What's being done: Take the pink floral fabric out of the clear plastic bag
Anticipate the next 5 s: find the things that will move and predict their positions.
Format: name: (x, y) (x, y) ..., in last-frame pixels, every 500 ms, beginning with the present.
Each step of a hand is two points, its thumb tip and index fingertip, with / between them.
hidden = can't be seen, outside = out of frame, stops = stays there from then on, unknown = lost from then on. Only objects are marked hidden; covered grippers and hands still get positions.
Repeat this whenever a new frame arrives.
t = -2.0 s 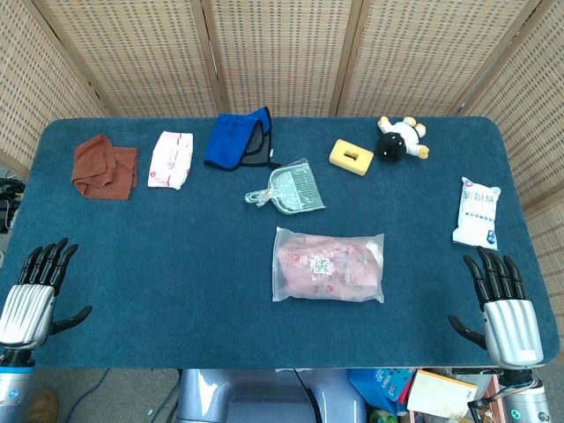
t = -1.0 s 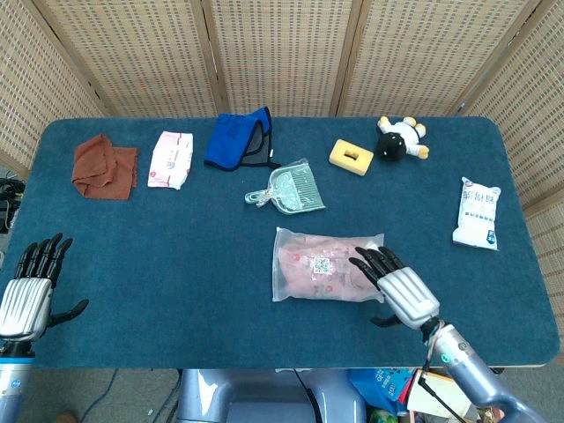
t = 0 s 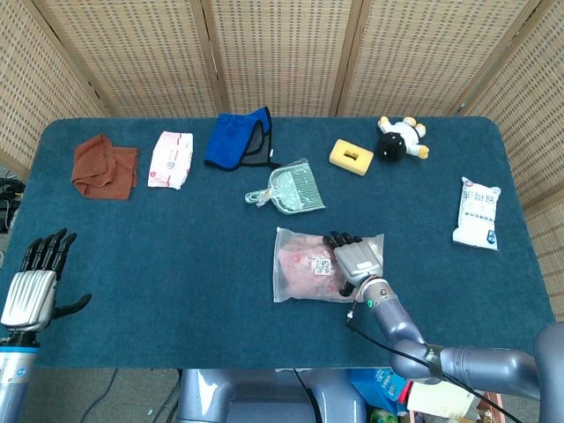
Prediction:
clear plastic bag: (328, 266) (331, 266) (301, 262) (275, 263) (263, 255) (257, 253) (254, 255) (253, 256) (256, 257) (256, 257) (266, 254)
pink floral fabric: (328, 267) (331, 268) (302, 263) (276, 263) (265, 256) (259, 253) (257, 256) (254, 258) (257, 260) (259, 257) (270, 254)
left robot hand: (91, 295)/(76, 234) (93, 294)/(79, 234) (114, 271)/(108, 211) (171, 251)/(182, 211) (198, 252)/(208, 218) (206, 256)/(218, 221) (210, 259)/(227, 219) (212, 261)/(231, 221) (216, 262)/(234, 226) (226, 269)/(233, 236) (238, 263)/(241, 234)
right robot hand: (341, 293)/(323, 238) (345, 282)/(330, 248) (316, 275)/(304, 238) (291, 277)/(276, 240) (277, 269)/(264, 231) (271, 267)/(259, 229) (269, 270)/(256, 232) (266, 270)/(253, 232) (270, 271)/(256, 234) (298, 271)/(271, 218) (346, 268)/(325, 212)

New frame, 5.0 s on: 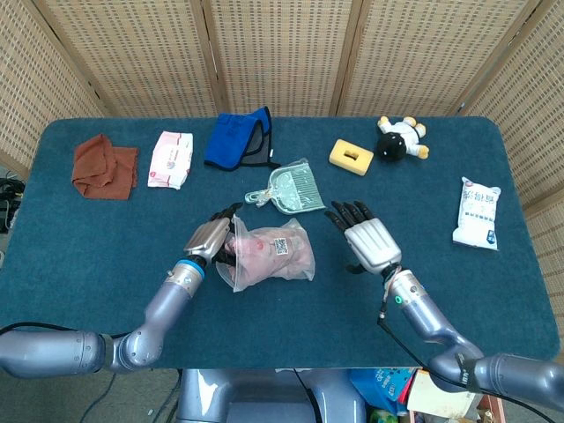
clear plastic bag: (266, 254) (263, 233) (284, 228) (298, 226) (302, 228) (302, 224) (304, 224) (305, 226) (303, 228) (321, 224) (352, 232)
pink floral fabric: (270, 254) (265, 235) (286, 230) (300, 227) (303, 229) (304, 225) (305, 225) (306, 227) (305, 229) (276, 221) (204, 211)
left robot hand: (238, 263)/(241, 234) (246, 239)/(248, 210) (270, 231)/(267, 205) (286, 228)/(279, 202) (290, 230)/(282, 204) (291, 227)/(282, 202) (291, 228)/(283, 203) (290, 230)/(281, 205) (281, 232)/(273, 205) (234, 221)/(231, 196) (176, 195)/(167, 181)
right robot hand: (346, 268)/(325, 212) (364, 287)/(345, 237) (351, 294)/(338, 250) (345, 287)/(342, 246) (336, 274)/(344, 234) (327, 270)/(344, 229) (327, 260)/(342, 224) (330, 255)/(343, 222) (336, 255)/(346, 221) (372, 246)/(374, 215) (412, 235)/(409, 207)

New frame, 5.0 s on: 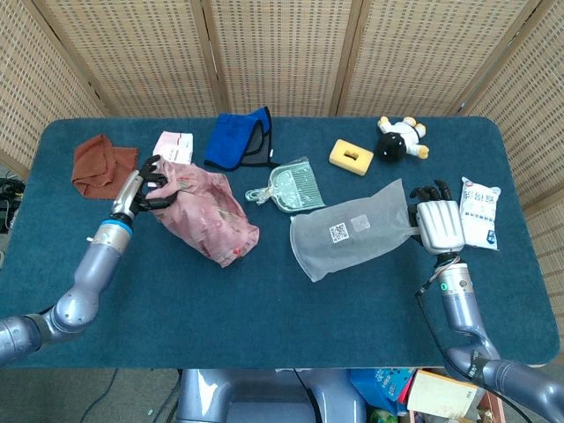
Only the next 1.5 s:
clear plastic bag: (352, 232) (355, 238) (367, 241) (365, 242)
pink floral fabric: (204, 211) (170, 216) (155, 226) (149, 228)
left robot hand: (176, 195)/(167, 181) (133, 192)/(122, 181) (110, 199)/(78, 137) (84, 253)/(49, 188)
right robot hand: (412, 235)/(409, 207) (412, 240)/(407, 211) (429, 242)/(418, 186) (449, 273)/(450, 212)

